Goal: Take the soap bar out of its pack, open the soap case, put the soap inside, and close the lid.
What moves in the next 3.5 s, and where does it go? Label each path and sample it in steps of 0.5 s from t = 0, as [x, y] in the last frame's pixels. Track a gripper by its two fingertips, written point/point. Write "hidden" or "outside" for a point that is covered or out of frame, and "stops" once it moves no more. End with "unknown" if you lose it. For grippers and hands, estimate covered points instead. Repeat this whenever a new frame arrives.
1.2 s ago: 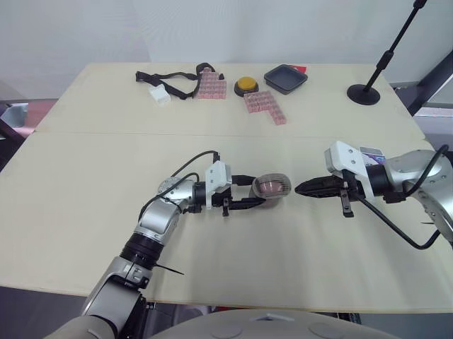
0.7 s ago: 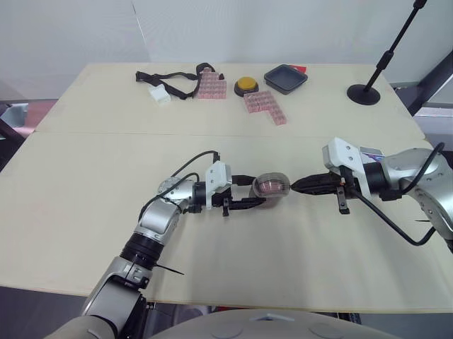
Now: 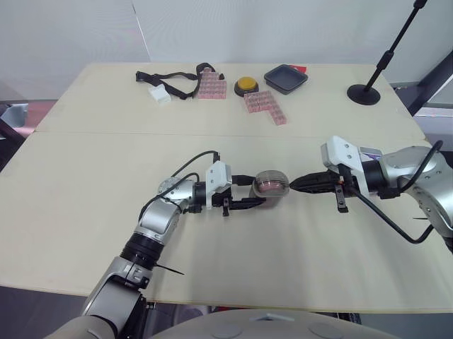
translucent gray soap case: [269, 188] [270, 188] [270, 188] [269, 188] [269, 188] [266, 192] [260, 202] [256, 208]
pink soap bar: [269, 191] [269, 191] [269, 191] [269, 191] [269, 191] [266, 196] [260, 208] [256, 215]
left gripper: [266, 201]/[265, 182] [267, 201]/[265, 182] [267, 201]/[265, 182] [266, 200]/[265, 182] [266, 200]/[264, 182] [263, 201]/[262, 186] [258, 202]/[256, 198] [256, 203]/[252, 206]
right gripper: [289, 186]/[290, 184] [285, 176]/[285, 174] [275, 176]/[275, 174] [273, 175]/[274, 171] [275, 170]/[277, 163] [283, 177]/[286, 163] [298, 201]/[303, 176] [307, 216]/[313, 183]

